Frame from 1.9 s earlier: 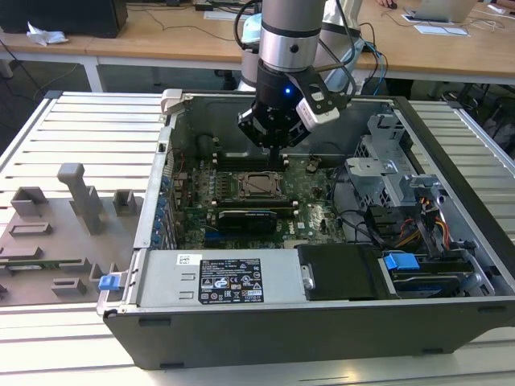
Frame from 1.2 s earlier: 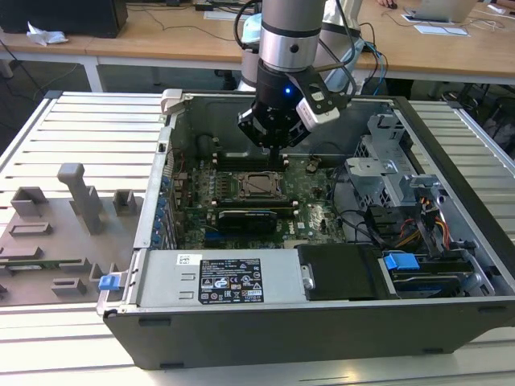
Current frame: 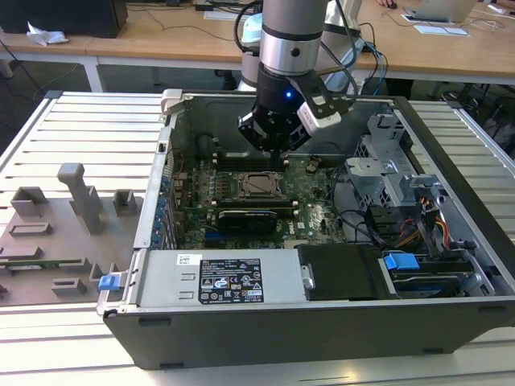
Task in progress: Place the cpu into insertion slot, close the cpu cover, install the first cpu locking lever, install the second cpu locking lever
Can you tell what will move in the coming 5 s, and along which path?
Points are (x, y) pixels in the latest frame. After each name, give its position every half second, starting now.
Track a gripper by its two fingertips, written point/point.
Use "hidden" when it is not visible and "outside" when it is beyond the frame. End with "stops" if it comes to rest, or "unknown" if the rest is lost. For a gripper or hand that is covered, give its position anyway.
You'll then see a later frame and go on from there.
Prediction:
gripper: (273, 167)/(273, 167) (273, 169)/(273, 169) (274, 170)/(273, 170) (274, 174)/(274, 174) (274, 176)/(274, 176) (274, 177)/(274, 177) (274, 179)/(274, 179) (274, 181)/(273, 181) (273, 180)/(273, 180) (272, 174)/(272, 174) (272, 174)/(272, 174)

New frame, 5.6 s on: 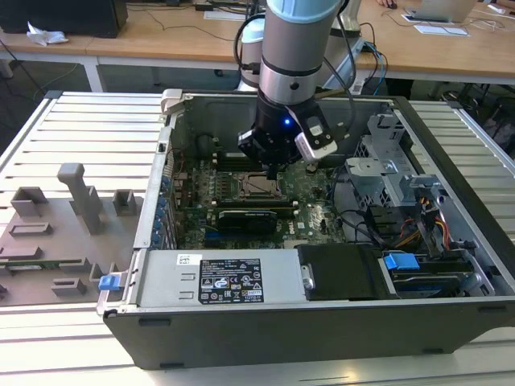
gripper: (272, 177)/(271, 177) (271, 180)/(271, 180) (269, 186)/(269, 186) (263, 190)/(262, 190) (254, 194)/(253, 194) (248, 199)/(248, 199) (242, 200)/(242, 200) (237, 200)/(237, 200) stops

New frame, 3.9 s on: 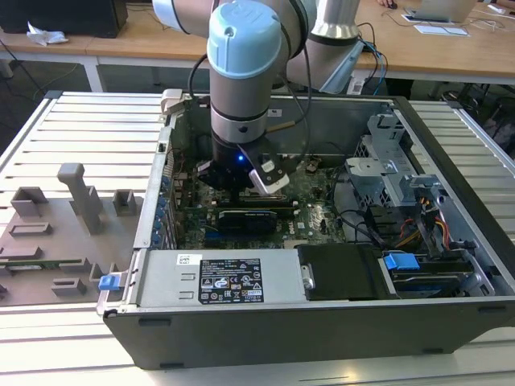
gripper: (235, 199)/(235, 199) (235, 198)/(234, 198) (235, 198)/(234, 198) (235, 197)/(235, 197) (246, 192)/(246, 192) (259, 186)/(259, 186) (261, 182)/(261, 182) (262, 175)/(262, 175) (263, 170)/(262, 170) (263, 162)/(263, 162) (264, 155)/(264, 155)

